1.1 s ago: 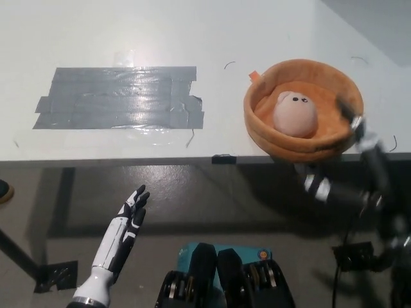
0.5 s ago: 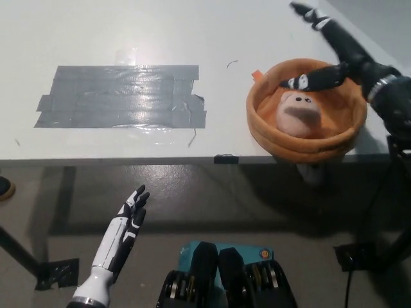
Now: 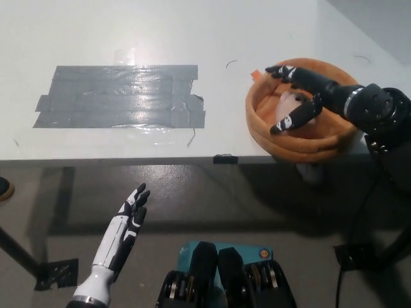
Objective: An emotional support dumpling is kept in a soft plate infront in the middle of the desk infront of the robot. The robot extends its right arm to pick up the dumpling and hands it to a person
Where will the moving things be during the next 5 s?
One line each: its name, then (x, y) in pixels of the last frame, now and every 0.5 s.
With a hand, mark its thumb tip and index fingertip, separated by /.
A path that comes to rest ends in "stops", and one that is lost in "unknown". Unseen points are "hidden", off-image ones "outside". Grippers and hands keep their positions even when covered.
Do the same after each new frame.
pink plush dumpling: (299, 114) (299, 114) (299, 114) (299, 114) (299, 116) (298, 116) (295, 114) (299, 107) (311, 63) hidden hidden
left robot hand: (144, 208)/(149, 191) (143, 208)/(148, 191) (143, 208)/(148, 191) (143, 207)/(148, 191) (142, 207)/(148, 191) (141, 207)/(147, 191) (140, 201)/(145, 185) (141, 181)/(147, 165) (143, 166)/(149, 149) stops
right robot hand: (271, 132)/(266, 69) (274, 139)/(267, 81) (278, 128)/(276, 70) (275, 132)/(278, 78) (283, 134)/(285, 81) (284, 135)/(290, 87) (276, 122)/(283, 88) (276, 105)/(284, 78) (290, 57)/(301, 29) outside outside

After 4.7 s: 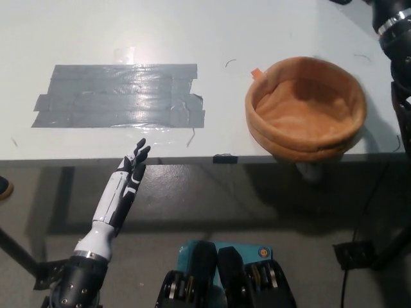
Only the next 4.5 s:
pink plush dumpling: hidden (250, 0) (248, 0) (225, 37) (211, 80) (211, 78) hidden hidden hidden hidden
left robot hand: (143, 164)/(150, 147) (145, 167)/(152, 151) (150, 170)/(154, 153) (157, 182)/(155, 164) (159, 185)/(155, 167) (160, 185)/(155, 166) (162, 186)/(155, 168) (161, 183)/(156, 167) (159, 180)/(156, 165) (159, 180)/(157, 164)
right robot hand: outside outside outside (191, 31)/(190, 5) (187, 79)/(195, 41) (190, 58)/(221, 10) (191, 28)/(236, 0) (223, 118)/(262, 67) (256, 215)/(287, 139) (264, 227)/(288, 157)
human hand: outside (176, 80)/(189, 118) (180, 97)/(196, 131) (179, 100)/(196, 129) (177, 96)/(196, 122) (185, 72)/(192, 89) outside outside outside outside

